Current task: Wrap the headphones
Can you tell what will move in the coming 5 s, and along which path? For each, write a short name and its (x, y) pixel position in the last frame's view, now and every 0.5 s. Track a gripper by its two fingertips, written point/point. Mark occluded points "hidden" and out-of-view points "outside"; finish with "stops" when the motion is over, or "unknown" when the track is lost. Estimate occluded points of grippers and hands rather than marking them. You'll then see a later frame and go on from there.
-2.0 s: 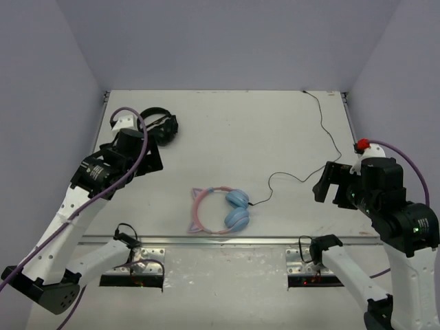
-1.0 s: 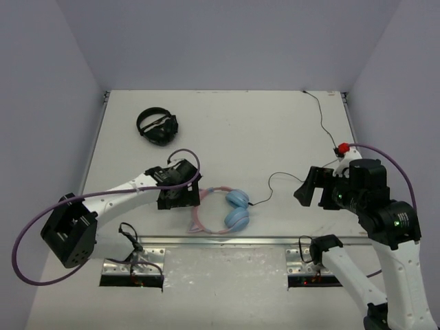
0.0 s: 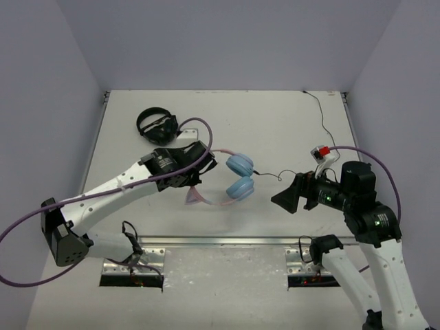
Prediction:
pink and blue cat-ear headphones: (222, 177) (213, 169) (223, 165) (226, 158) (221, 156) (227, 182) (247, 203) (255, 207) (254, 199) (252, 191) (251, 165)
thin black headphone cable: (320, 162) (303, 153) (296, 146) (290, 145) (285, 147) (285, 163) (282, 183) (279, 192) (280, 189) (277, 180) (268, 150)
robot's left gripper: (191, 178)/(192, 178) (178, 170)/(179, 170) (189, 166)/(190, 166) (189, 162)/(190, 161) (183, 148)/(184, 147) (201, 170)/(202, 171) (230, 184)/(231, 185) (240, 187)/(240, 188) (236, 176)/(237, 177) (233, 169)/(233, 170) (221, 144)/(223, 145)
robot's right gripper: (272, 198)/(289, 190) (270, 178)/(286, 166) (260, 168)/(271, 159) (262, 158)/(271, 150) (267, 161)/(267, 161) (290, 145)/(290, 145) (277, 169)/(277, 169) (270, 172)/(270, 172) (272, 172)/(272, 172) (252, 173)/(257, 169) (227, 166)/(232, 161)

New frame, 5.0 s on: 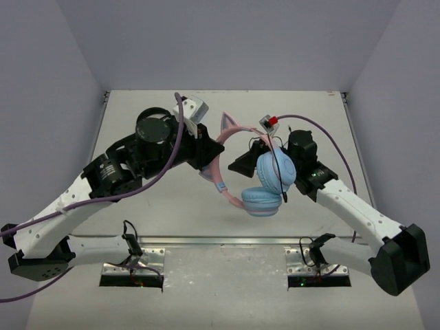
pink and blue cat-ear headphones: (252, 169) (235, 111) (214, 94) (205, 112) (217, 143) (228, 171) (240, 182) (238, 184) (231, 195) (227, 195) (229, 173)
thin black headphone cable: (272, 153) (224, 119) (208, 116) (200, 140) (223, 160) (240, 174) (253, 182) (249, 180) (247, 183) (239, 182) (241, 168)
robot's left gripper: (223, 146)/(224, 147) (196, 109)/(197, 109) (172, 100)/(173, 100) (163, 117)/(164, 117) (183, 139)/(184, 139) (202, 157)/(203, 157) (214, 169)/(215, 169) (213, 166)/(214, 166) (211, 175)/(211, 175) (205, 175)/(206, 176) (200, 152)/(201, 152)
robot's right gripper: (228, 167)/(234, 161) (202, 184)/(204, 181) (202, 213)/(202, 213) (202, 204)/(202, 204) (225, 178)/(225, 178) (236, 166)/(236, 166) (254, 150)/(254, 150) (253, 151)/(253, 151) (261, 147)/(261, 147) (263, 157)/(263, 157) (263, 152)/(263, 152)

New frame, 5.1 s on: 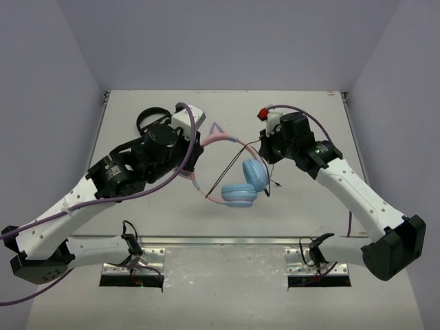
pink and blue cat-ear headphones: (230, 170) (246, 136) (237, 103) (227, 92) (225, 102) (225, 97) (226, 92) (221, 93) (220, 124) (235, 168) (242, 188)
thin black headphone cable: (241, 166) (244, 128) (228, 105) (219, 99) (230, 110) (232, 105) (228, 104) (219, 108) (220, 133) (237, 168) (243, 182)
robot's left gripper: (201, 147)/(202, 148) (208, 120)/(210, 120) (193, 95)/(194, 95) (183, 88)/(185, 88) (182, 102)/(184, 102) (181, 94)/(183, 93) (186, 88)/(187, 87) (178, 96)/(179, 95) (182, 119)/(184, 119) (212, 156)/(213, 156) (220, 171)/(221, 172)
robot's right gripper: (260, 152)/(260, 152) (222, 152)/(223, 151) (195, 159)/(196, 159) (184, 192)/(184, 192) (228, 178)/(228, 178) (241, 181)/(241, 181) (217, 191)/(217, 191) (210, 186)/(210, 186) (219, 177)/(219, 177) (244, 164)/(244, 164) (260, 159)/(260, 159)

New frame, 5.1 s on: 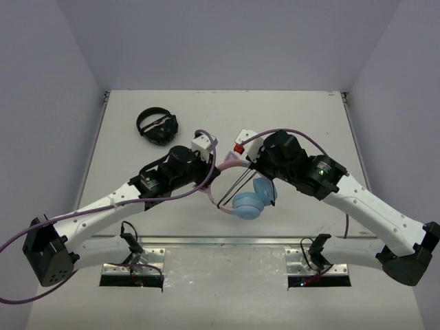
pink and blue cat-ear headphones: (243, 189) (235, 196) (232, 198) (233, 199) (232, 199) (237, 187) (243, 181) (248, 181) (262, 188) (281, 196) (287, 195)
thin black headphone cable: (243, 183) (237, 193) (237, 196) (237, 197) (237, 196) (243, 184) (249, 179) (254, 178) (266, 185) (284, 193) (290, 193)
robot's left gripper: (219, 172)/(220, 172) (216, 175)/(216, 176) (216, 174)/(217, 174) (217, 174)/(218, 175) (217, 172)/(218, 173) (219, 162)/(220, 163) (229, 159)/(230, 160) (240, 147)/(240, 148) (256, 160)/(256, 161) (284, 171)/(284, 172) (288, 166)/(292, 175)
robot's right gripper: (259, 160)/(260, 160) (258, 171)/(259, 170) (261, 182)/(263, 180) (260, 181)/(262, 179) (260, 185)/(272, 174) (267, 190)/(286, 182) (285, 185)/(310, 185) (295, 188)/(321, 192) (294, 190)/(318, 193) (295, 204)/(318, 206) (298, 210)/(320, 212)

